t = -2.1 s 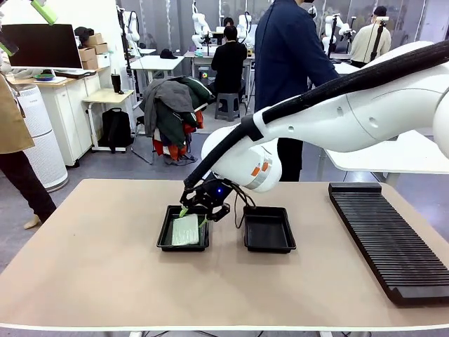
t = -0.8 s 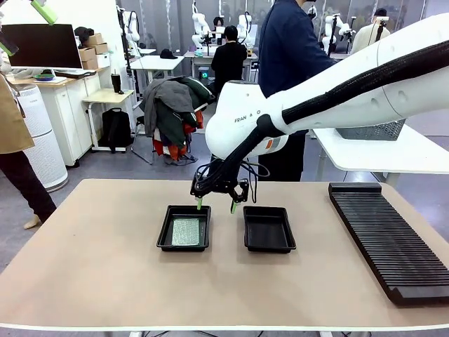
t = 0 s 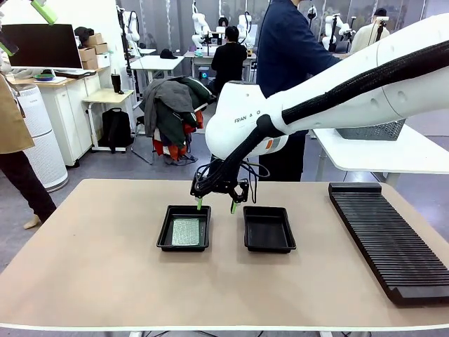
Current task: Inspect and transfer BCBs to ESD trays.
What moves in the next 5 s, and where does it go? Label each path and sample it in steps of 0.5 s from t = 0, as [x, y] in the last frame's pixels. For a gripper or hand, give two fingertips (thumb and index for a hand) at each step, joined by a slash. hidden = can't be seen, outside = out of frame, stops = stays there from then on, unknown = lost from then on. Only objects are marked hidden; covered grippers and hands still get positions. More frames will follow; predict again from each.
robot's left gripper: [54, 23]/[15, 51] [54, 23]/[15, 51] [54, 23]/[15, 51] [54, 23]/[15, 51] [98, 61]/[56, 81] [133, 106]/[92, 119] [157, 148]/[119, 156] [174, 179]/[140, 185] [172, 196]/[139, 198] [174, 209]/[143, 210] [175, 221]/[145, 220]
robot's right gripper: [230, 212]/[199, 207] [230, 212]/[199, 207] [230, 212]/[199, 207] [230, 212]/[199, 207] [233, 209]/[203, 203] [254, 209]/[223, 199] [268, 209]/[240, 194] [278, 210]/[251, 192] stops

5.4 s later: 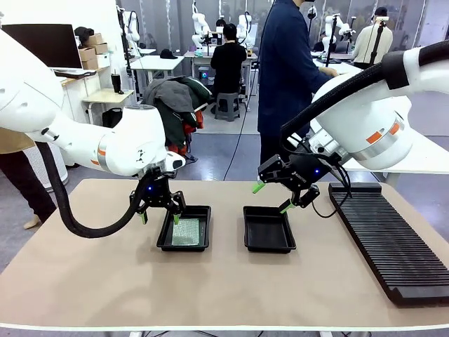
hand on the left: [334, 72]/[338, 76] [326, 75]/[329, 79] [327, 74]/[331, 78] [332, 72]/[336, 76] [327, 80]/[330, 87] [299, 108]/[299, 119] [275, 126]/[275, 137] [266, 129]/[268, 139] [265, 132]/[267, 141] [269, 134]/[270, 141] [283, 128]/[286, 136]
hand on the right: outside outside outside outside [329, 76]/[334, 77] [314, 92]/[318, 100] outside [384, 192]/[392, 194] [384, 192]/[394, 197] outside outside
robot's left gripper: [176, 224]/[146, 222] [179, 227]/[149, 225] [179, 227]/[150, 226] [179, 228]/[150, 226] [176, 230]/[154, 228] [173, 230]/[158, 229] [169, 230]/[162, 229] [166, 230]/[165, 230] stops

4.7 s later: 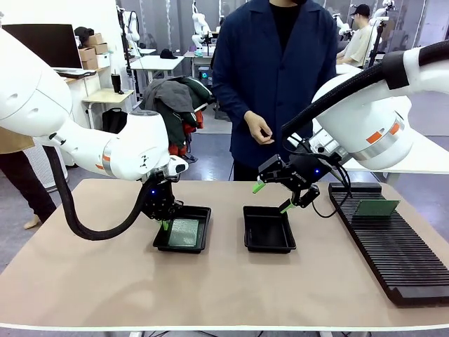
black plastic tray: [182, 229] [179, 228] [175, 227] [165, 228] [140, 226] [107, 226] [87, 228] [85, 231] [88, 232] stops
green circuit board: [184, 232] [182, 232] [180, 232] [170, 232] [144, 231] [111, 232] [90, 234] [88, 237] stops
hand on the left: [271, 134]/[273, 141] [292, 124]/[295, 132] [313, 114]/[317, 124] [323, 93]/[328, 99] outside outside outside outside outside [362, 66]/[369, 68] [362, 63]/[369, 65]
robot's left gripper: [166, 229]/[164, 229] [166, 225]/[165, 225] [159, 226]/[157, 226] [152, 229]/[151, 229] [124, 229]/[123, 229] [90, 228]/[89, 229] [69, 229]/[68, 229] [70, 233]/[69, 233] stops

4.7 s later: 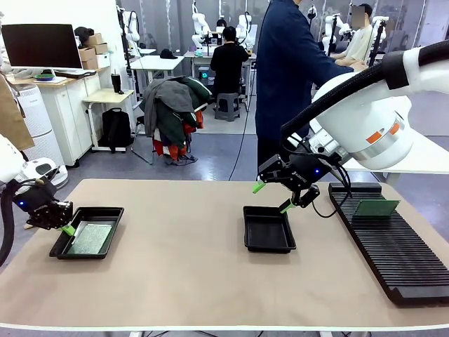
hand on the right: outside outside [365, 69]/[374, 65] [364, 69]/[373, 66] [363, 69]/[372, 66] [359, 70]/[367, 68] [346, 74]/[352, 73] [351, 72]/[360, 71] [351, 72]/[359, 71] outside outside
robot's left gripper: [72, 234]/[70, 234] [74, 231]/[67, 234] [75, 222]/[55, 228] [68, 209]/[37, 216] [63, 196]/[27, 199] [60, 195]/[23, 195] stops
robot's right gripper: [279, 210]/[254, 191] [279, 210]/[254, 191] [279, 210]/[254, 191] [279, 210]/[254, 191] [279, 210]/[254, 191] [279, 210]/[254, 191] [279, 210]/[254, 191] [279, 210]/[254, 191] [279, 210]/[254, 191] [283, 206]/[257, 189] [340, 170]/[312, 164]

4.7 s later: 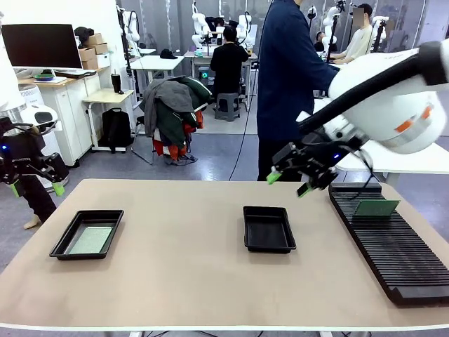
hand on the left: outside outside outside [374, 69]/[377, 79] [374, 71]/[377, 79] [368, 69]/[371, 76] [340, 69]/[345, 74] [329, 75]/[336, 81] [324, 77]/[330, 83] [320, 78]/[326, 84] [317, 82]/[322, 89]
hand on the right: outside outside outside outside outside [339, 72]/[344, 71] [342, 68]/[349, 66] [346, 99]/[353, 99] outside outside outside
robot's right gripper: [298, 194]/[271, 181] [377, 149]/[353, 152] outside outside outside outside outside [433, 135]/outside [402, 158]/[422, 181] [386, 175]/[403, 195] [380, 185]/[396, 204]

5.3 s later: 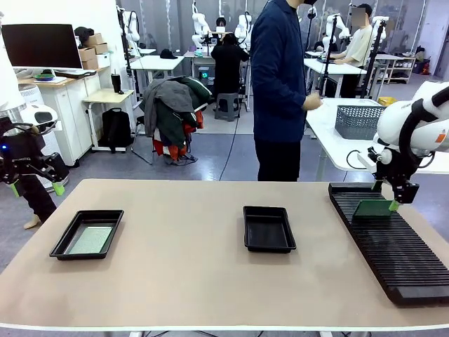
green circuit board: [376, 208] [376, 208] [376, 208] [376, 208] [376, 208] [376, 208] [376, 208] [376, 208] [377, 209] [403, 171] [429, 133]
hand on the left: [318, 93]/[322, 103] [287, 166]/[283, 169] [296, 159]/[293, 164] [298, 150]/[295, 155] [297, 150]/[295, 155] [298, 151]/[295, 156] [300, 152]/[297, 157] [302, 155]/[298, 160] [302, 163]/[299, 168] stops
robot's right gripper: [376, 190]/[392, 209] [374, 195]/[388, 214] [373, 195]/[387, 214] [374, 196]/[387, 214] [376, 198]/[386, 213] [377, 202]/[384, 212] [378, 205]/[382, 210] [380, 208]/[380, 208] [380, 207]/[380, 208] [387, 189]/[387, 189] [436, 134]/[436, 135]

